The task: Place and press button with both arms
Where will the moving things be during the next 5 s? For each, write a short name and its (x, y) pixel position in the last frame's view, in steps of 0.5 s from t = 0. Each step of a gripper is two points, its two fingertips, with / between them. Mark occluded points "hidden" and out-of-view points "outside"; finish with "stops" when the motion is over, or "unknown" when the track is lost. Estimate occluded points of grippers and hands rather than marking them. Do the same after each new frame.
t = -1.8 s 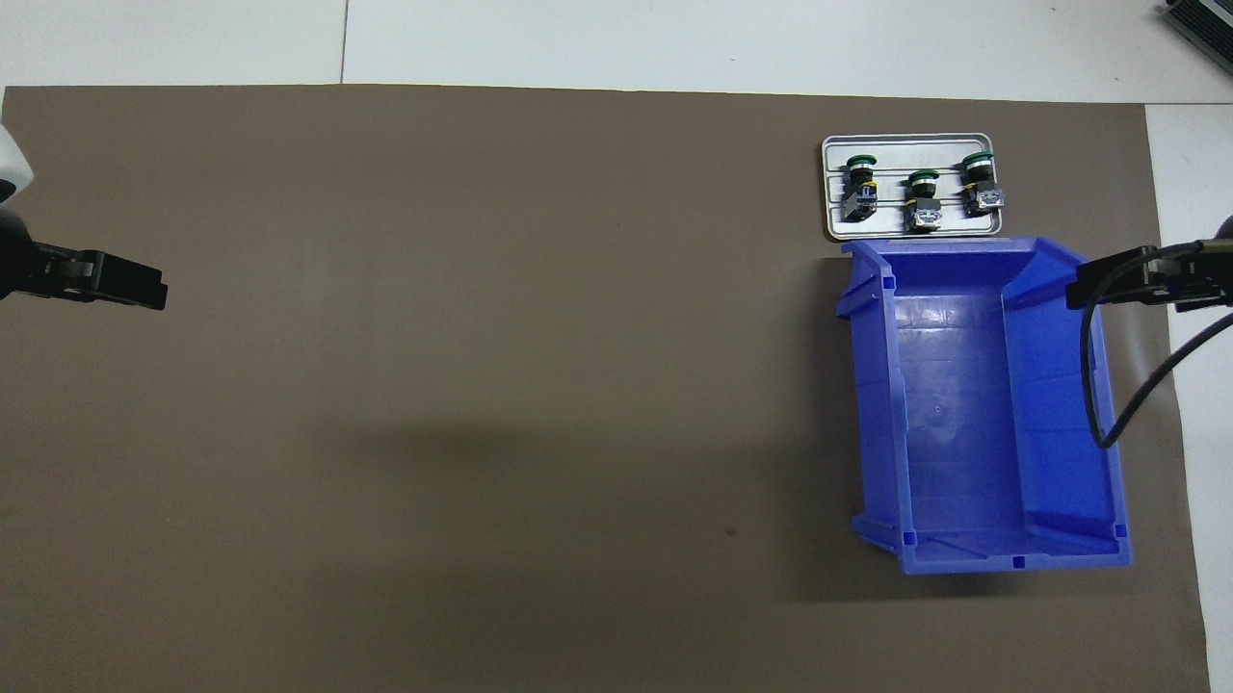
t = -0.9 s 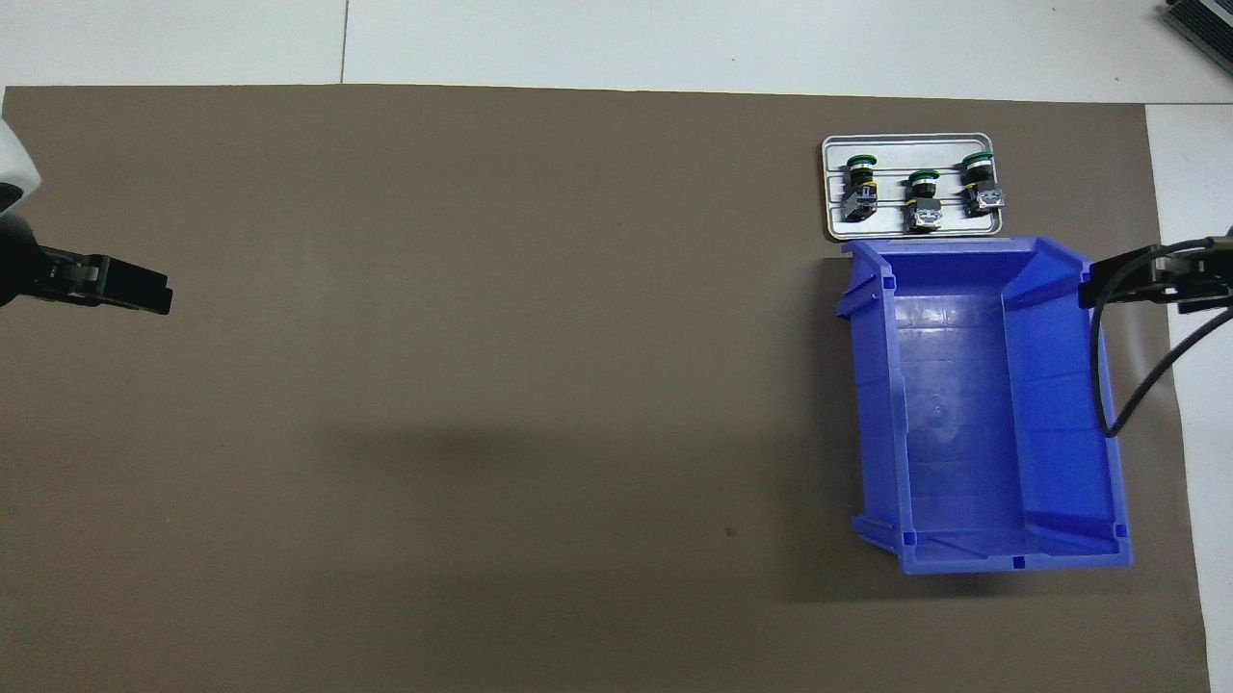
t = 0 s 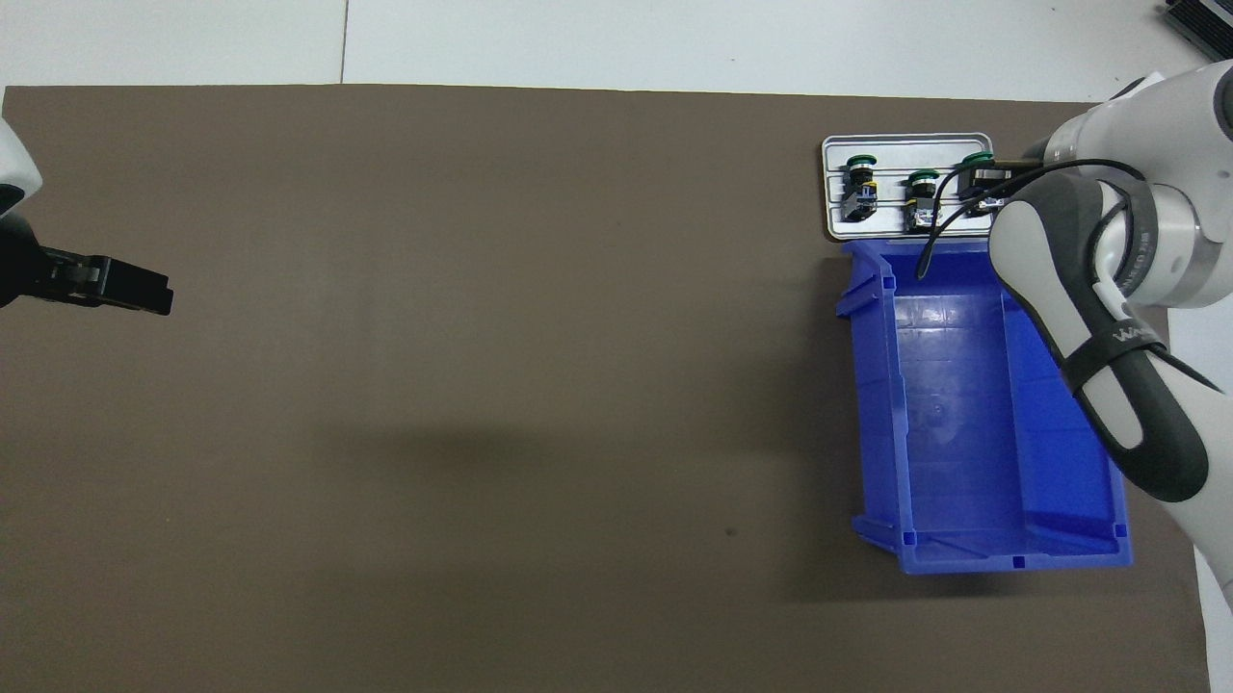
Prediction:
robot's left gripper: (158, 300)/(51, 288) (153, 296)/(46, 285) (151, 295)/(44, 281) (150, 292)/(43, 278) (150, 289)/(43, 274) (150, 288)/(43, 274) (154, 286)/(47, 271) stops
robot's right gripper: (1006, 190)/(959, 187) (980, 184)/(929, 182) (960, 179)/(911, 176) (959, 182)/(909, 179) (948, 205)/(901, 202) (942, 215)/(904, 212) (939, 216)/(912, 213) (960, 195)/(931, 192) (919, 193)/(888, 185) (831, 221)/(802, 204) (742, 251)/(723, 225)

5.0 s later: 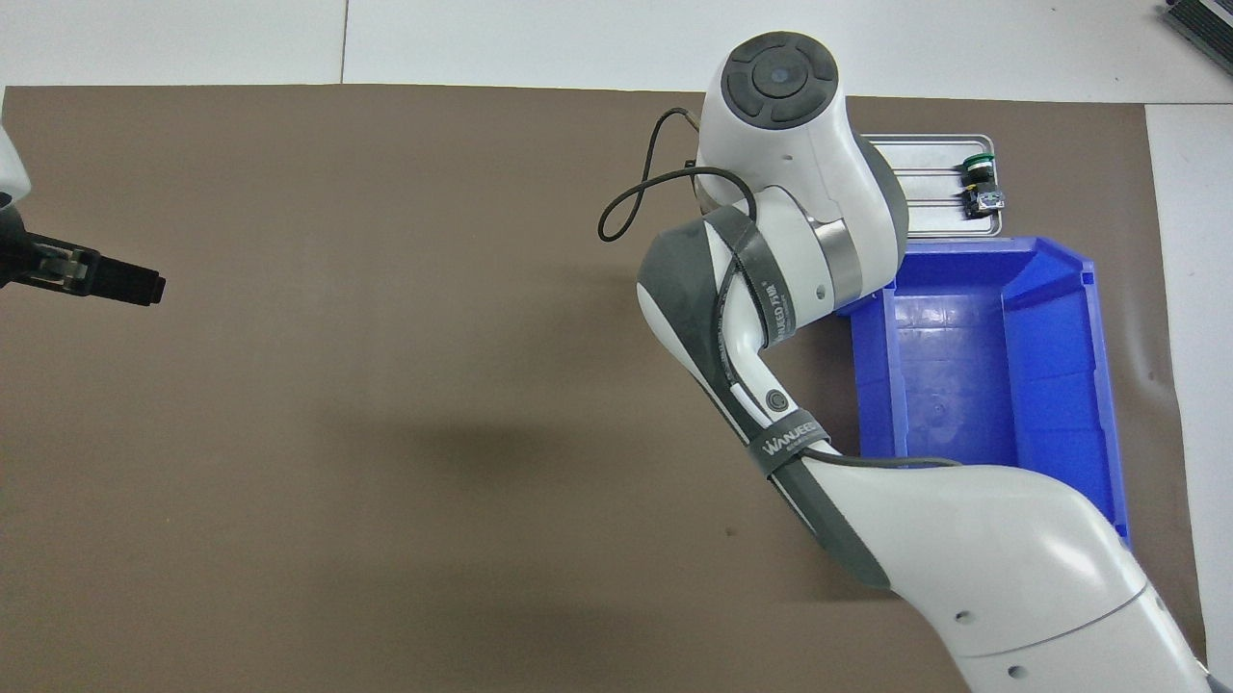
robot's left gripper: (148, 287)/(43, 262) (161, 288)/(57, 261) (164, 290)/(60, 259) (163, 293)/(62, 256) (162, 295)/(63, 255) (164, 299)/(66, 258) (166, 300)/(68, 259) (268, 302)/(193, 236) (403, 303)/(359, 227) (516, 323)/(486, 248) (585, 341)/(565, 274)
robot's right gripper: (744, 251)/(725, 225) (657, 270)/(647, 239) (603, 307)/(597, 277) (595, 323)/(592, 294) (578, 345)/(577, 317) (570, 358)/(571, 307) (647, 323)/(644, 270) (809, 277)/(783, 219) (935, 279)/(876, 228) (1036, 287)/(954, 262) (1040, 301)/(963, 290)

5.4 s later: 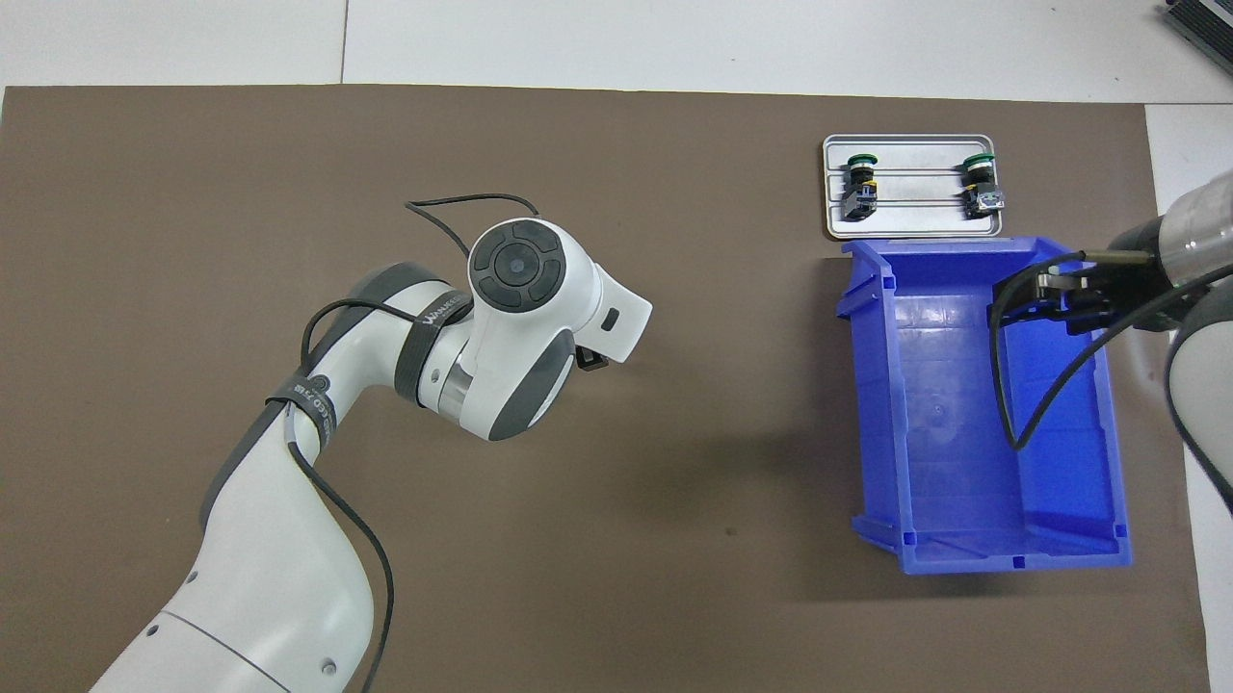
green-capped push button: hidden hidden hidden hidden hidden hidden (483, 299) (479, 297) (496, 312) (474, 332) (465, 337)
robot's left gripper: (597, 339)/(577, 276) (599, 350)/(581, 290) (606, 360)/(588, 306) (606, 349)/(598, 324) (605, 340)/(595, 315) (549, 311)/(535, 286) (503, 298)/(490, 276) (505, 305)/(492, 282) (518, 318)/(506, 294) (489, 334)/(477, 308) (471, 352)/(459, 327)
robot's right gripper: (1072, 325)/(997, 320) (1118, 327)/(1022, 325) (1122, 325)/(1019, 323) (1120, 316)/(1019, 314) (1129, 314)/(1028, 311) (1124, 314)/(1024, 312) (1122, 315)/(1022, 312) (1116, 315)/(1015, 313) (1114, 317)/(1014, 313) stops

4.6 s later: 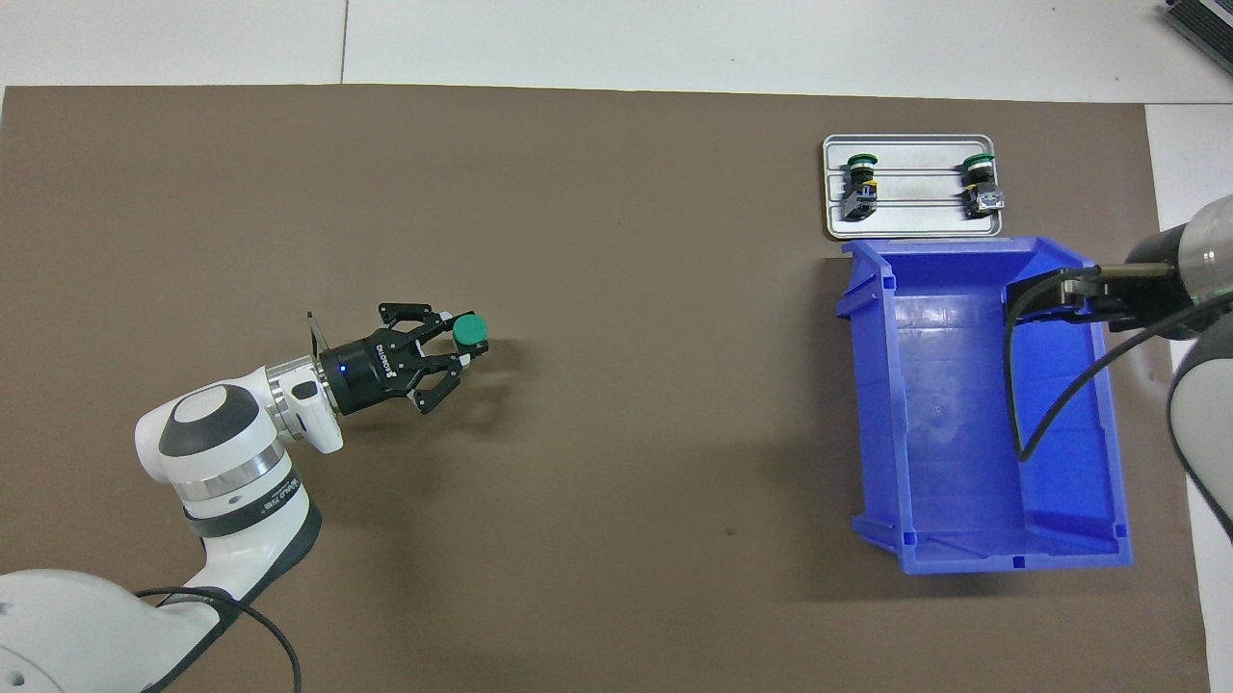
robot's left gripper: (485, 338)/(473, 313) (469, 352)/(457, 327) (468, 371)/(443, 316) (443, 379)/(421, 324) (397, 380)/(379, 324) (371, 371)/(353, 315) (343, 360)/(323, 306) (339, 342)/(311, 293) (380, 322)/(349, 294) (401, 305)/(400, 305) (441, 320)/(440, 319)

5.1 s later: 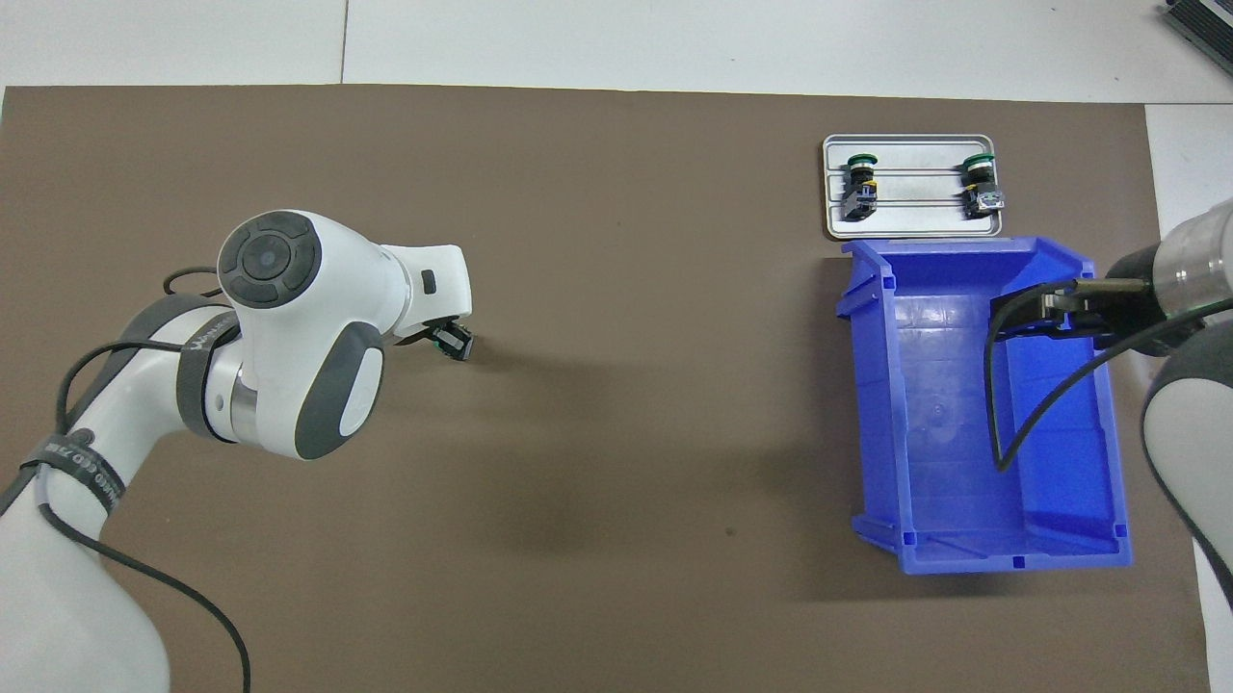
robot's left gripper: (443, 321)/(442, 321) (446, 324)/(446, 324) (426, 319)/(425, 318) (335, 331)/(275, 307) (161, 311)/(69, 293) (100, 300)/outside (121, 304)/(17, 297) (112, 307)/(7, 302) stops
robot's right gripper: (1095, 338)/(996, 330) (1095, 341)/(996, 333) (1094, 341)/(996, 334) (1094, 342)/(995, 334) (1094, 342)/(996, 334) (1093, 344)/(994, 337) (1091, 346)/(993, 339) (955, 338)/(869, 335) (715, 331)/(641, 324) (531, 332)/(474, 327) (468, 322)/(406, 320)

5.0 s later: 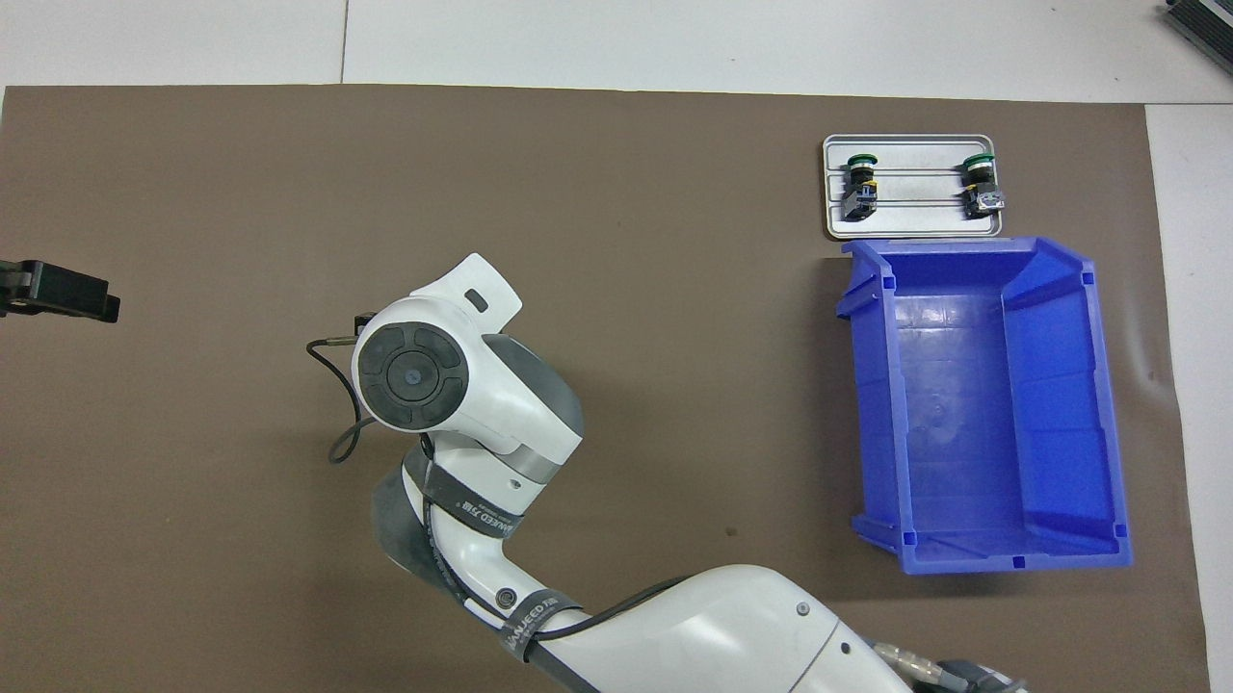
robot's right gripper: (468, 322)/(406, 319) (481, 323)/(419, 322) (480, 349)/(424, 351) (478, 340)/(423, 342) (476, 332)/(428, 334) (469, 331)/(435, 333) (466, 331)/(437, 332) (497, 305)/(469, 305) (616, 221)/(583, 218) (774, 177)/(739, 171) (960, 174)/(922, 167)

